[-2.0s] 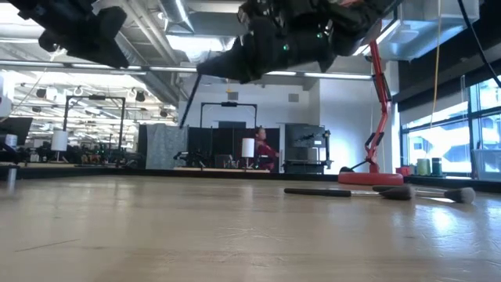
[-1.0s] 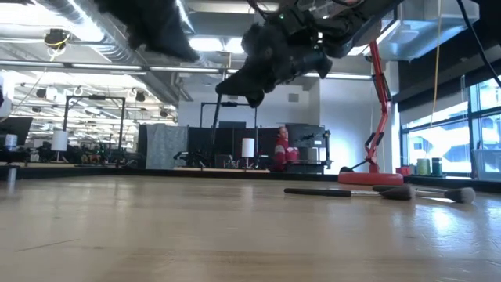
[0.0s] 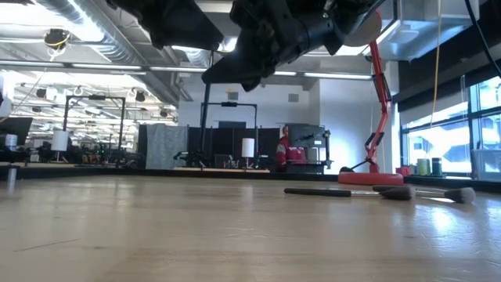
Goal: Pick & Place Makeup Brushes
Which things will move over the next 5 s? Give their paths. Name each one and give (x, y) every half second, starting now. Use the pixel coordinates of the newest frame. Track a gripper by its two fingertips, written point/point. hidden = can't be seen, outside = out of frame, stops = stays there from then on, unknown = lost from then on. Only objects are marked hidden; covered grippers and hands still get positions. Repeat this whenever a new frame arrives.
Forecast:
thin black makeup brush: (207, 97) (205, 95) (70, 40) hidden hidden hidden hidden hidden hidden hidden hidden
robot's left gripper: (219, 47)/(222, 41) (218, 51)/(218, 50) outside outside outside outside (129, 7)/outside (240, 62)/(241, 57) (307, 89)/(311, 85) (360, 103)/(366, 101) (365, 154)/(369, 153)
robot's right gripper: (205, 77)/(204, 78) (203, 74)/(203, 75) (207, 63)/(204, 76) (204, 71)/(205, 83) (206, 78)/(208, 90) (210, 85)/(213, 97) (278, 81)/(277, 89) (325, 87)/(323, 89) (357, 104)/(359, 105) (372, 61)/(372, 62) (411, 94)/(411, 94)

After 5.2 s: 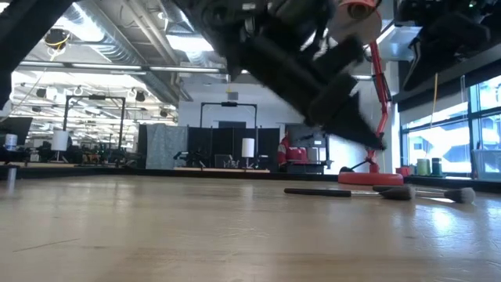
makeup brush with dark tapered bristles: (350, 193) (343, 173) (337, 154) (288, 106) (230, 62) (210, 36) (205, 10) (202, 29) hidden hidden hidden
robot's left gripper: (375, 146)/(380, 148) (396, 185)/(408, 194) (379, 190)/(380, 191) (331, 83)/(331, 82) (245, 51)/(245, 50) (239, 7)/(239, 6) outside outside (170, 56)/(176, 56) (161, 92)/(168, 93) (148, 102)/(154, 106)
robot's right gripper: (406, 91)/(405, 91) (402, 89)/(401, 89) (401, 88)/(400, 88) (355, 63)/(355, 64) (310, 32)/(310, 49) (238, 1)/(235, 24) outside/(210, 10) (206, 15)/(206, 18) outside outside outside

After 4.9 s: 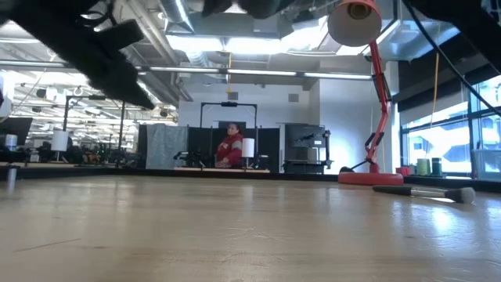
robot's left gripper: (150, 101)/(156, 106) (138, 110)/(144, 115) (135, 111)/(141, 116) (133, 114)/(140, 119) (133, 115)/(140, 119) (135, 113)/(143, 117) (138, 119)/(146, 122) (147, 115)/(154, 118) (147, 117)/(154, 119) (155, 122)/(160, 119) (192, 46)/(190, 30)
robot's right gripper: outside outside outside outside outside outside outside outside outside outside (231, 8)/(231, 8)

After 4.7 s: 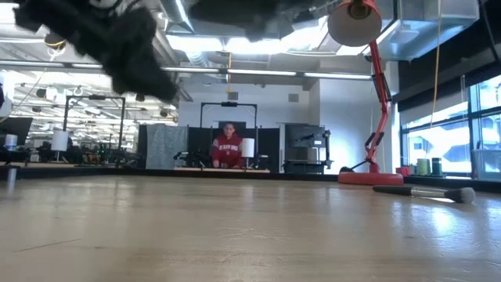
robot's left gripper: (173, 100)/(177, 93) (184, 33)/(179, 13) outside outside (110, 16)/(108, 7) (288, 40)/(291, 37) (341, 104)/(345, 102) (418, 115)/(429, 116) (355, 142)/(365, 145) (301, 154)/(306, 159) (279, 155)/(284, 161)
robot's right gripper: (190, 11)/(190, 11) (255, 50)/(255, 50) (273, 67)/(273, 67) (275, 64)/(275, 64) (288, 57)/(288, 57) (343, 68)/(343, 68) (373, 88)/(374, 88) (391, 96)/(391, 96) (394, 105)/(395, 106) (394, 158)/(402, 162) (440, 205)/(446, 205)

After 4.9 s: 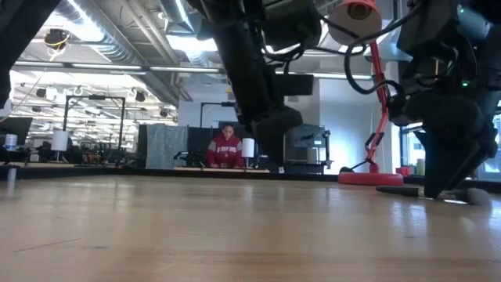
makeup brush with pale-tipped bristles: (433, 193) (403, 179) (374, 164) (349, 155) (342, 154) (333, 152) (320, 151) (292, 144) (243, 128) (275, 102) (305, 82)
robot's left gripper: (275, 158)/(280, 164) (281, 155)/(286, 160) (280, 140)/(284, 146) (307, 133)/(311, 142) (325, 140)/(323, 140) (319, 141)/(318, 144) (307, 148)/(307, 149) (266, 148)/(268, 151) (237, 130)/(239, 133) (252, 120)/(256, 121) (296, 85)/(302, 85)
robot's right gripper: (436, 202)/(444, 203) (454, 207)/(454, 207) (392, 171)/(392, 174) (360, 160)/(359, 162) (352, 159)/(351, 160) (349, 155)/(348, 157) (343, 148)/(342, 151) (323, 95)/(327, 105) (328, 116)/(337, 129) (312, 95)/(319, 114) (310, 77)/(314, 99)

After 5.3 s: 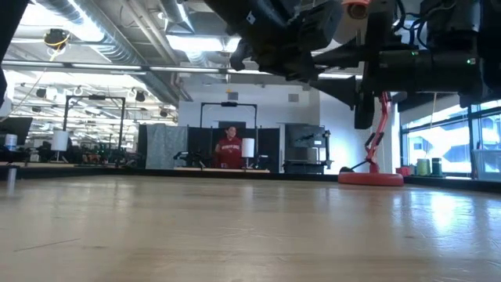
makeup brush with pale-tipped bristles: (312, 72) (319, 70) (299, 96) (290, 106) (285, 104) (262, 98) hidden hidden hidden hidden hidden
robot's left gripper: (309, 78)/(314, 77) (314, 87)/(321, 86) (305, 71)/(315, 67) (296, 82)/(309, 77) (300, 67)/(300, 67) (252, 53)/(252, 53) outside outside outside outside (141, 57)/(143, 53)
robot's right gripper: (307, 63)/(308, 84) (309, 75)/(309, 79) (293, 117)/(294, 119) (284, 115)/(285, 117) (284, 115)/(285, 117) (282, 116)/(287, 123) (282, 116)/(288, 125) (284, 121)/(291, 128) (282, 118)/(290, 126) (281, 116)/(289, 124) (312, 33)/(312, 34)

